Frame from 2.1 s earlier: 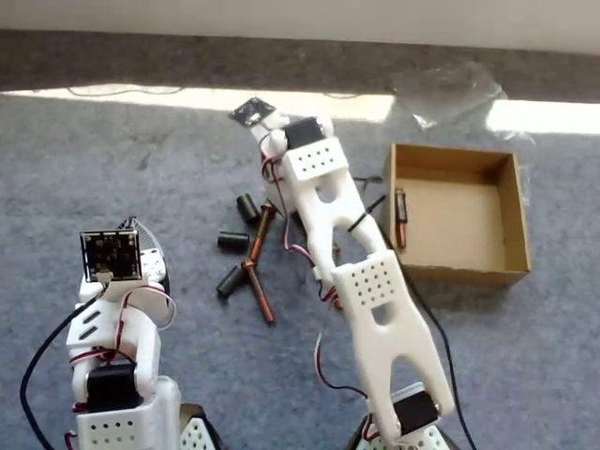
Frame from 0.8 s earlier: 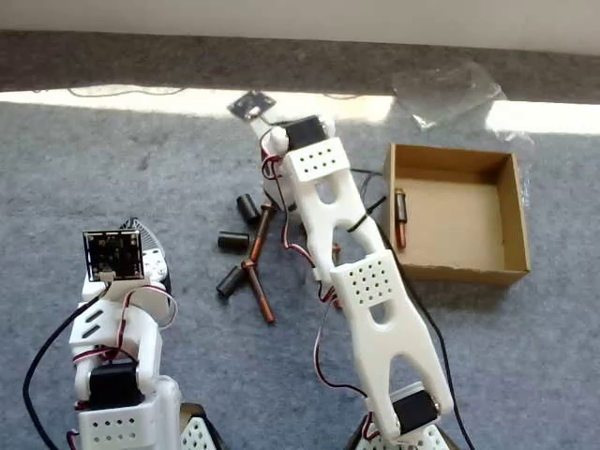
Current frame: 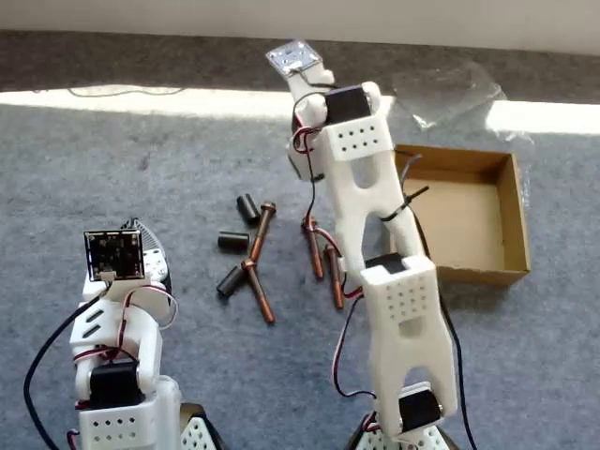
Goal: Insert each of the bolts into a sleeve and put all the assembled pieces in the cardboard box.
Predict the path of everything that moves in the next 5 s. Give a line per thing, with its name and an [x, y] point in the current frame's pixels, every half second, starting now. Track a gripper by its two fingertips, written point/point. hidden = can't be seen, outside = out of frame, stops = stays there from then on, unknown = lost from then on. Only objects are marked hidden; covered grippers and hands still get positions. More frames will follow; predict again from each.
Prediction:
black cylindrical sleeve: hidden hidden [356, 236] [357, 257] [370, 258] [385, 254] [401, 250] [405, 251] [405, 250] stops
left gripper: [130, 219]/[135, 218] [137, 219]/[142, 218] [138, 219]/[143, 218] [161, 219]/[167, 218] [170, 221]/[176, 221] [174, 225]/[180, 225] [178, 228]/[184, 228] [170, 228]/[176, 228] [181, 222]/[186, 223] [205, 214]/[211, 216] [234, 206]/[240, 208]
right gripper: [315, 178]/[331, 172] [337, 190]/[355, 183] [346, 231]/[365, 224] [348, 262]/[367, 254] [360, 263]/[380, 258] [374, 258]/[396, 255] [389, 253]/[411, 253] [393, 253]/[415, 253] [393, 252]/[415, 252] [392, 250]/[415, 250] [392, 247]/[414, 247]

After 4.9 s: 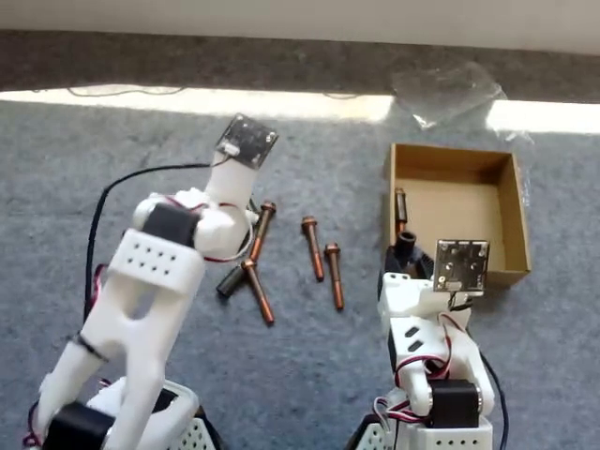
left gripper: [225, 208]/[231, 210] [253, 204]/[262, 208] [259, 209]/[274, 214] [256, 211]/[275, 217] [254, 213]/[272, 218] [253, 214]/[269, 219] [251, 215]/[266, 219] [245, 216]/[260, 219] [248, 215]/[262, 218] [253, 214]/[265, 217] [257, 213]/[268, 217]

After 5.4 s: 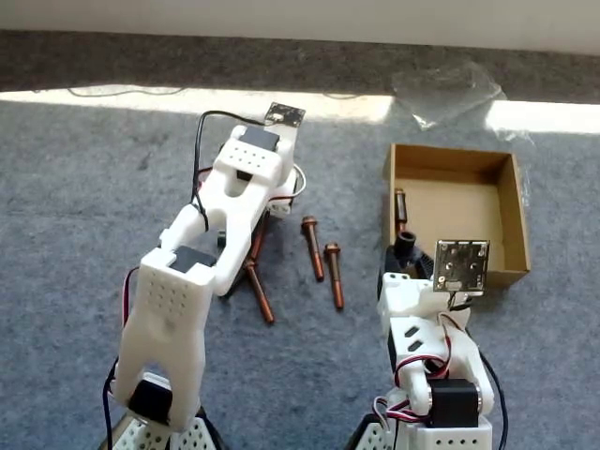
black cylindrical sleeve: [404, 246] [393, 247] [382, 249] [343, 250] [304, 251] [276, 249] [287, 239] [289, 239] [294, 238] stops
copper-coloured bolt: [261, 232] [254, 224] [247, 216] [226, 204] [206, 192] [194, 180] [220, 171] [256, 169] [281, 176] stops
left gripper: [260, 213]/[270, 217] [255, 202]/[266, 206] [250, 191]/[262, 195] [225, 187]/[239, 189] [200, 182]/[216, 184] [184, 175]/[204, 175] [208, 162]/[234, 160] [244, 161]/[271, 159] [269, 168]/[296, 166] [269, 170]/[298, 168] [271, 172]/[299, 171]
right gripper: [392, 247]/[414, 247] [381, 249]/[404, 248] [369, 251]/[393, 248] [331, 253]/[354, 246] [292, 254]/[315, 243] [263, 253]/[287, 239] [275, 243]/[298, 230] [276, 243]/[300, 229] [282, 241]/[305, 227] stops

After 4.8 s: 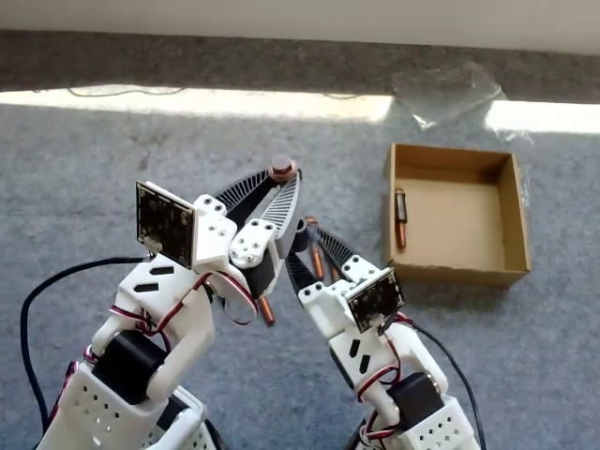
black cylindrical sleeve: [297, 235] [297, 235] [297, 235] hidden hidden hidden hidden hidden [329, 230] [369, 234] [393, 231]
copper-coloured bolt: [282, 177] [284, 182] [288, 185] [293, 200] [296, 218] [295, 230] [299, 229] [310, 228] [328, 228] [369, 231] [393, 224]
left gripper: [270, 171]/[299, 170] [273, 176]/[301, 176] [277, 178]/[303, 179] [282, 193]/[307, 194] [287, 203]/[318, 210] [284, 198]/[330, 215] [256, 192]/[300, 207] [206, 190]/[228, 198] [159, 191]/[165, 192] [156, 207]/[162, 208] [159, 221]/[164, 221]
right gripper: [285, 239]/[308, 225] [285, 239]/[308, 225] [285, 239]/[308, 225] [285, 239]/[308, 225] [285, 239]/[308, 225] [285, 239]/[308, 225] [289, 238]/[313, 224] [298, 234]/[323, 222] [316, 230]/[340, 220] [356, 233]/[380, 226] [379, 228]/[405, 221]

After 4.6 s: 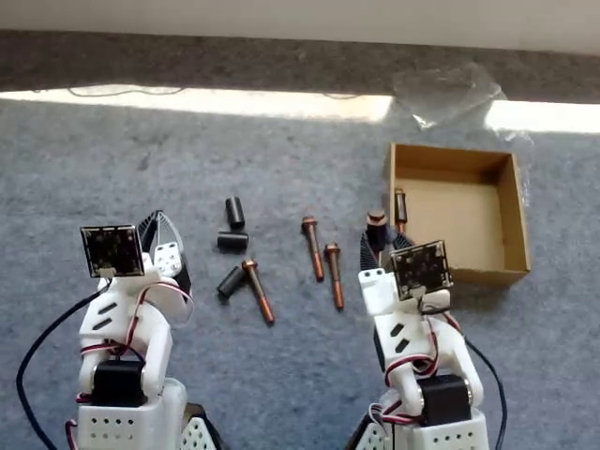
black cylindrical sleeve: [377, 235] [397, 230] [424, 201] hidden hidden hidden [414, 209] hidden hidden hidden [414, 209]
copper-coloured bolt: [377, 232] [397, 222] [424, 199] [430, 195] hidden [425, 222] [414, 220] hidden [414, 220] hidden [414, 220]
left gripper: [157, 211]/[162, 211] [159, 223]/[164, 224] [159, 226]/[163, 226] [158, 227]/[163, 227] [158, 227]/[163, 227] [158, 227]/[163, 227] [158, 227]/[163, 227] [158, 227]/[163, 227] [158, 227]/[163, 227] [144, 228]/[150, 228] [142, 228]/[147, 228]
right gripper: [364, 233]/[388, 228] [382, 227]/[410, 219] [411, 203]/[435, 201] [421, 195]/[441, 195] [422, 205]/[439, 206] [416, 208]/[437, 209] [410, 185]/[436, 186] [384, 167]/[412, 165] [341, 186]/[368, 178] [325, 226]/[352, 216] [304, 246]/[329, 232]

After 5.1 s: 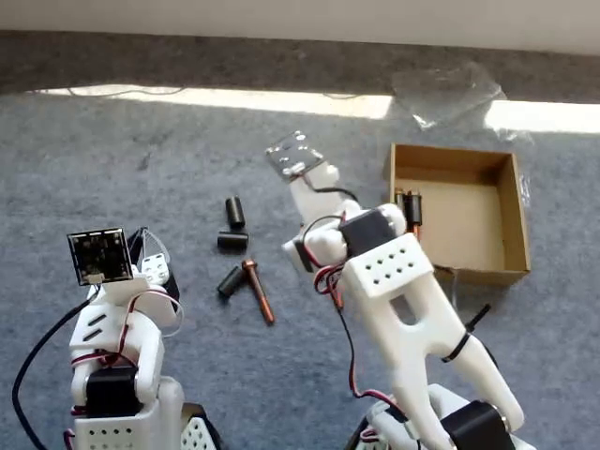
left gripper: [142, 228]/[146, 228] [134, 229]/[140, 229] [119, 231]/[125, 231] [101, 235]/[107, 235] [88, 240]/[93, 239] [74, 245]/[80, 243] [61, 249]/[66, 248] [50, 256]/[56, 254] [40, 262]/[46, 260] stops
right gripper: [300, 249]/[324, 235] [284, 248]/[308, 234] [249, 248]/[265, 230] [234, 256]/[241, 234] [230, 263]/[232, 240] [230, 267]/[230, 243] [229, 270]/[228, 246] [231, 277]/[226, 254] [235, 285]/[224, 263] [236, 288]/[223, 267] [236, 289]/[223, 269]

